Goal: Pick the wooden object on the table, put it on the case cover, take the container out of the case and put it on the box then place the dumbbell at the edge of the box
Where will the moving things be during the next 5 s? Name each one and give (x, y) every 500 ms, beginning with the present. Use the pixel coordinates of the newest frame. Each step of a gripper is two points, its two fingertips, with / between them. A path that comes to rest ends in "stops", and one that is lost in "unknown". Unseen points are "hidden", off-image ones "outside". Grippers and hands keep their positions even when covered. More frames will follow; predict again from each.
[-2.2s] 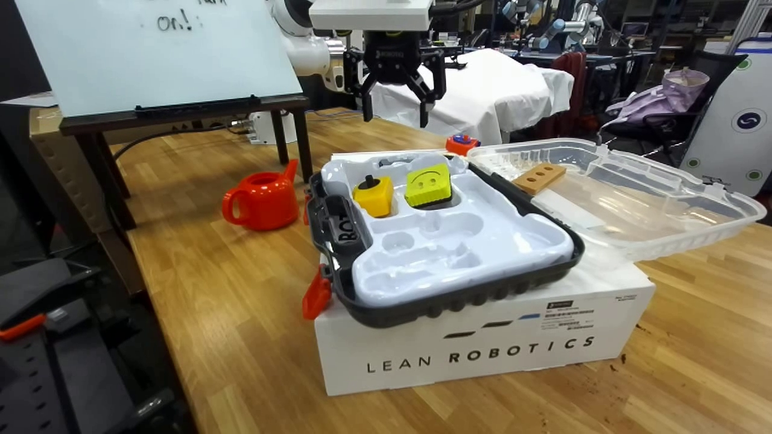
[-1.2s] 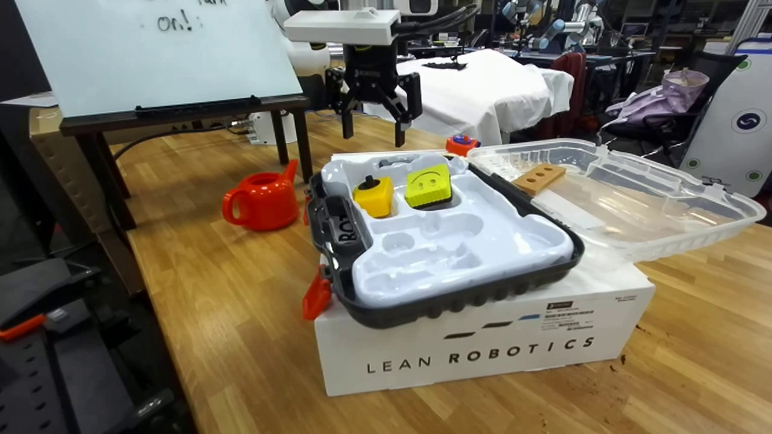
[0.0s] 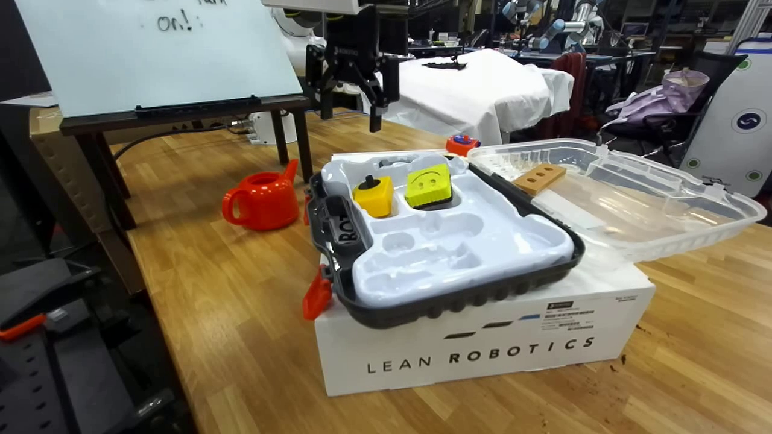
gripper: (374, 130)/(329, 120) (381, 161)/(345, 142) (378, 144)/(345, 124) (380, 146)/(346, 126) (375, 147)/(345, 130) (367, 154)/(344, 137) (362, 165)/(346, 146) (359, 169)/(346, 148) (366, 175)/(354, 154) (366, 174)/(360, 163) (369, 173)/(365, 165)

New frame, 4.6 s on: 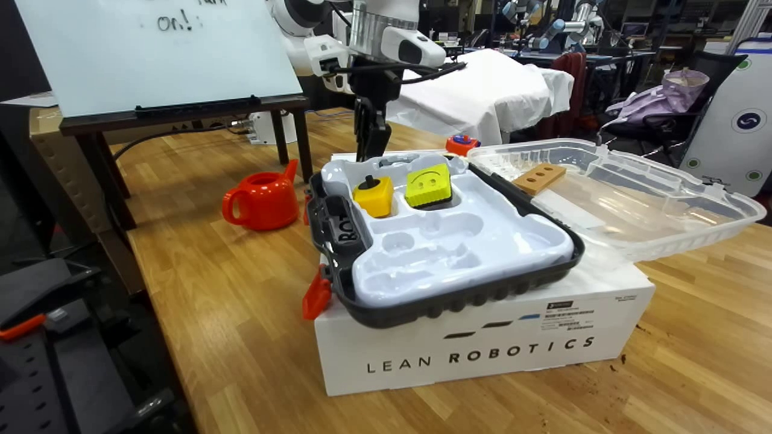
small yellow toy dumbbell: hidden hidden (361, 157) (361, 153) (362, 149) (363, 148) (362, 147) (364, 147) (368, 146) (372, 146) (375, 149)
gripper: (366, 174)/(362, 165) (369, 172)/(366, 165) (374, 164)/(367, 157) (370, 157)/(358, 152) (374, 151)/(359, 147) (373, 153)/(358, 149) (374, 151)/(359, 147) (372, 146)/(357, 142) (371, 141)/(357, 138) (381, 148)/(367, 146) (388, 150)/(361, 145)

